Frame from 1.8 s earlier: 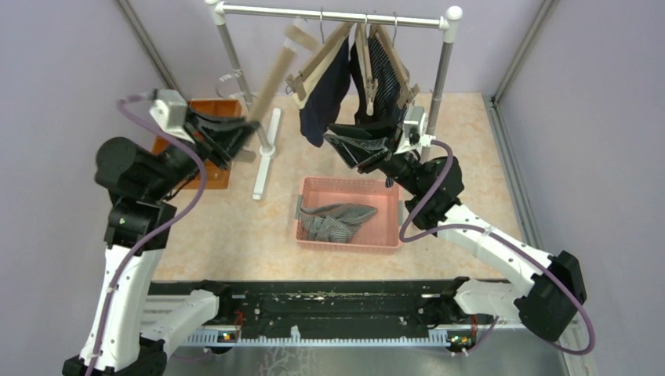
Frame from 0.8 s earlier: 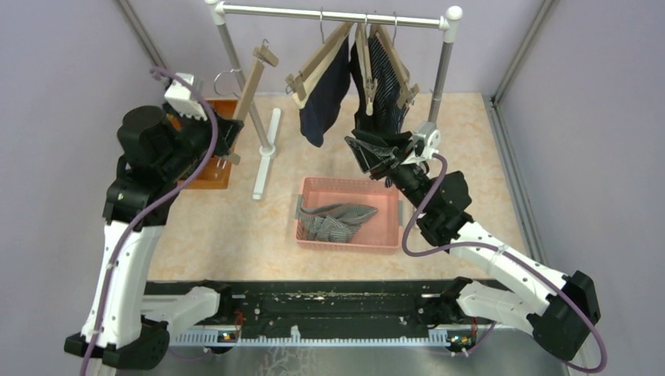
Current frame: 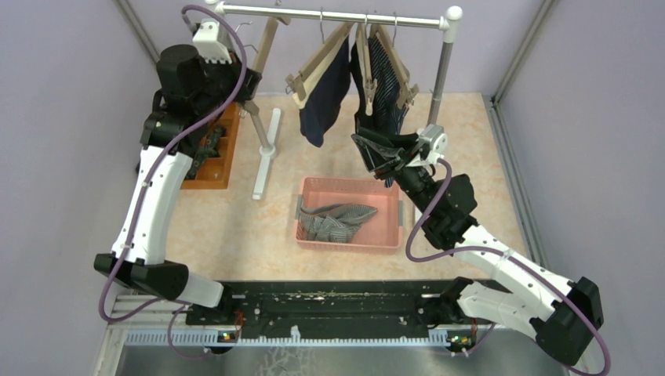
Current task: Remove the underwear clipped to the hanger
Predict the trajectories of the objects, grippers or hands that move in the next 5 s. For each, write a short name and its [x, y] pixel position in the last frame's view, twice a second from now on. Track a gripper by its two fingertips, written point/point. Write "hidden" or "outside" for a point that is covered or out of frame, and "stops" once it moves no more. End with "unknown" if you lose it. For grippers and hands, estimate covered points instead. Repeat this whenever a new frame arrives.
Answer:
wooden clip hanger: [259, 62] [259, 49] [259, 36] [254, 42] [248, 50] [247, 48] [247, 47] [249, 47] [247, 48] [244, 49] [241, 49]
navy underwear with cream waistband: [323, 90] [323, 90] [323, 90] [323, 90] [323, 90] [323, 90] [324, 90] [324, 89] [325, 90] [327, 85] [328, 65]
robot's left gripper: [258, 74]/[258, 74] [258, 62]/[259, 62] [260, 50]/[261, 50] [244, 68]/[275, 68] [225, 98]/[258, 99] [245, 103]/[271, 116] [272, 53]/[293, 66] [286, 49]/[307, 59] [304, 49]/[321, 60] [318, 49]/[334, 61] [315, 52]/[336, 60]
robot's right gripper: [354, 133]/[359, 128] [353, 132]/[358, 128] [346, 133]/[351, 129] [347, 135]/[351, 131] [345, 136]/[349, 133] [345, 136]/[349, 133] [347, 137]/[351, 134] [350, 142]/[354, 138] stops

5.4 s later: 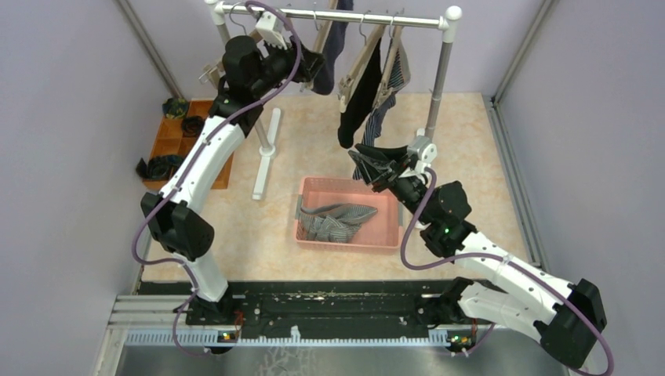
wooden clip hanger: [319, 42] [319, 45] [318, 49] [316, 53] [315, 49] [311, 42] [305, 44] [299, 49] [288, 69] [272, 109] [270, 148]
navy underwear with cream waistband: [328, 50] [327, 67] [321, 81] [316, 94] [318, 81] [321, 63] [318, 63] [315, 67] [306, 85] [291, 124] [287, 164]
striped underwear on wooden hanger: [386, 90] [381, 95] [378, 97] [375, 98] [374, 98] [372, 98] [374, 97] [377, 96] [381, 93] [388, 87] [391, 84]
robot's left gripper: [312, 53]/[325, 56] [301, 51]/[326, 59] [304, 41]/[321, 47] [315, 34]/[324, 37] [309, 40]/[322, 44] [305, 57]/[314, 59] [305, 61]/[306, 62] [296, 63]/[297, 64] [289, 89]/[291, 89] [274, 140]/[275, 141] [260, 182]/[261, 183]
robot's right gripper: [350, 150]/[356, 144] [347, 153]/[352, 148] [345, 155]/[350, 149] [351, 159]/[356, 153] [353, 158]/[358, 152] [353, 157]/[359, 152] [349, 159]/[355, 153] [347, 161]/[352, 154] [348, 161]/[353, 155] [352, 152]/[356, 147] [335, 151]/[341, 140]

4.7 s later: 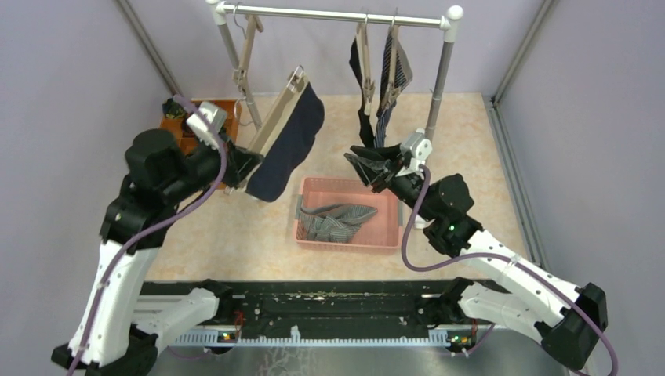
wooden clip hanger: [265, 128] [275, 165] [284, 187] [292, 189] [297, 185] [297, 182] [299, 179] [301, 175] [309, 168] [305, 168] [301, 167]
navy underwear with cream waistband: [284, 142] [290, 183] [299, 206] [311, 209] [316, 209] [318, 205] [321, 201] [324, 197] [332, 189] [323, 188] [315, 187]
robot's left gripper: [261, 155]/[262, 156] [263, 199]/[264, 200] [274, 214]/[274, 215] [278, 213]/[279, 214] [284, 208]/[284, 209] [285, 206]/[285, 207] [285, 203]/[285, 204] [286, 199]/[286, 200] [296, 189]/[297, 191] [288, 186]/[289, 189] [282, 188]/[283, 190]
robot's right gripper: [346, 152]/[351, 146] [331, 151]/[339, 131] [333, 162]/[336, 137] [342, 168]/[340, 143] [340, 165]/[337, 142] [340, 162]/[337, 141] [338, 158]/[337, 144] [338, 153]/[337, 141] [343, 143]/[344, 131] [337, 133]/[335, 106] [339, 142]/[341, 125]

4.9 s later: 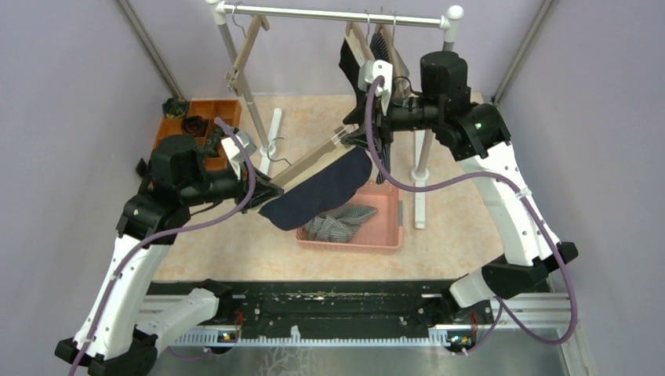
wooden clip hanger: [301, 167] [299, 168] [297, 168] [297, 168] [298, 168] [299, 170] [298, 171] [299, 172] [298, 175] [290, 178] [285, 181]
navy underwear with cream waistband: [316, 187] [313, 189] [310, 190] [310, 190] [312, 190] [312, 192] [311, 193] [310, 195] [309, 198] [309, 201] [309, 203]
robot's left gripper: [282, 188]/[283, 190] [280, 190]/[281, 193] [278, 190]/[279, 192] [277, 191]/[279, 193] [278, 188]/[279, 190] [280, 190]/[281, 192] [278, 191]/[280, 193] [274, 191]/[275, 193] [276, 194]/[277, 196] [272, 202]/[273, 204] [267, 196]/[268, 199]
robot's right gripper: [340, 141]/[342, 124] [331, 147]/[333, 128] [332, 147]/[333, 131] [332, 146]/[332, 135] [333, 145]/[333, 134] [336, 154]/[335, 136] [333, 149]/[333, 138] [331, 152]/[330, 140] [335, 159]/[334, 143] [335, 168]/[332, 153] [339, 183]/[335, 162]

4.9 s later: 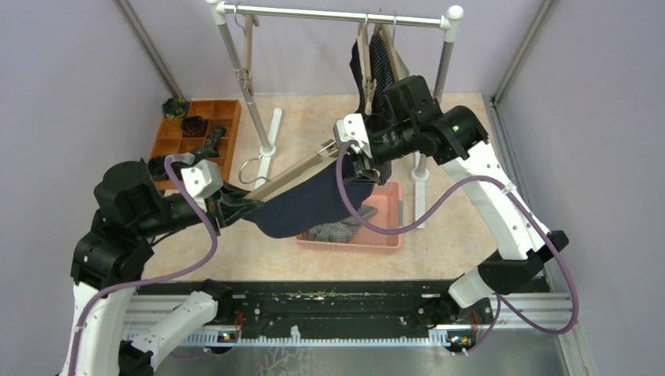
wooden clip hanger: [284, 180] [289, 184] [292, 187] stops
robot's left gripper: [263, 197]/[264, 200] [274, 201]/[275, 204] [274, 203]/[275, 206] [274, 203]/[275, 206] [275, 203]/[276, 205] [275, 205]/[276, 208] stops
robot's right gripper: [340, 183]/[335, 165] [338, 183]/[332, 145] [337, 173]/[333, 143] [335, 171]/[332, 141] [335, 172]/[331, 144] [334, 174]/[330, 147] [334, 178]/[329, 152] [332, 174]/[329, 157] stops

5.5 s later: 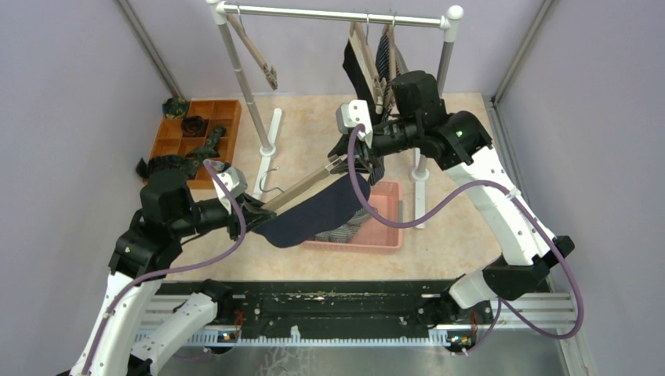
navy underwear with cream waistband: [313, 209] [312, 207] [312, 206] [311, 207] [311, 210] [310, 210] [309, 210] [309, 213] [309, 216] [300, 235] [298, 235]
robot's right gripper: [330, 170]/[328, 159] [330, 169]/[328, 150] [327, 170]/[326, 151] [328, 170]/[327, 151] [332, 174]/[330, 153] [332, 176]/[330, 156] [329, 173]/[328, 161] [331, 175]/[330, 163] [330, 177]/[328, 167] [327, 175]/[326, 171] [334, 170]/[346, 125]

